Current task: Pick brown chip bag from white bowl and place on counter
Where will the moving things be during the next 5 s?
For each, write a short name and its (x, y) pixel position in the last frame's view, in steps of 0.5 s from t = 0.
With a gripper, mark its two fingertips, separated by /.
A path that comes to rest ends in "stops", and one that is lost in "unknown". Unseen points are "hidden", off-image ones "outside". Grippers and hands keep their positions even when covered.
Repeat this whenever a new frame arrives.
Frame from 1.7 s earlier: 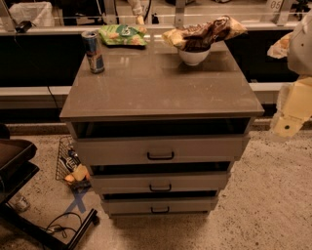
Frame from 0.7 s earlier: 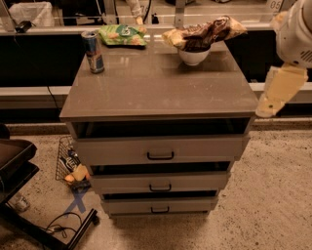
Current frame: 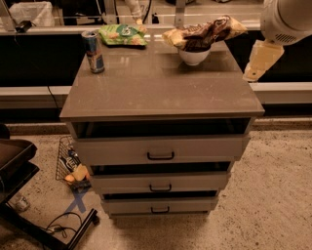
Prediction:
robot gripper: (248, 80)/(264, 1) (247, 79)/(264, 1) (242, 76)/(260, 3) (237, 72)/(253, 6) (236, 65)/(248, 6) (234, 63)/(246, 5) (229, 59)/(237, 4) (223, 55)/(227, 4) (221, 49)/(224, 4) (218, 36)/(220, 10) (218, 30)/(218, 16)

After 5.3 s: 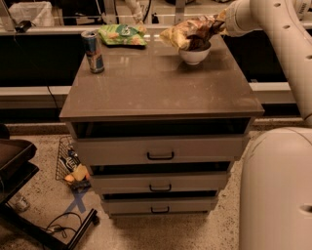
brown chip bag: (198, 31) (196, 27) (200, 17) (206, 7) (210, 0) (212, 0) (214, 0) hidden hidden hidden hidden
robot gripper: (217, 27)/(216, 18) (215, 18)/(215, 9) outside outside outside outside outside outside outside outside outside

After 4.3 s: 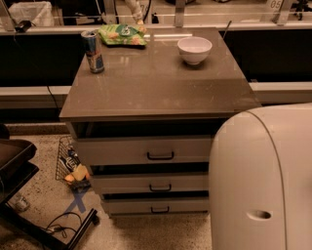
brown chip bag: hidden hidden hidden (171, 2) (171, 6) (170, 17) (168, 43) (156, 44) (152, 44) (150, 73) (148, 102)
robot gripper: outside outside outside outside outside outside (185, 30)/(190, 29) (173, 32)/(179, 31) (169, 31)/(175, 30) (163, 45)/(187, 31) (156, 59)/(199, 32)

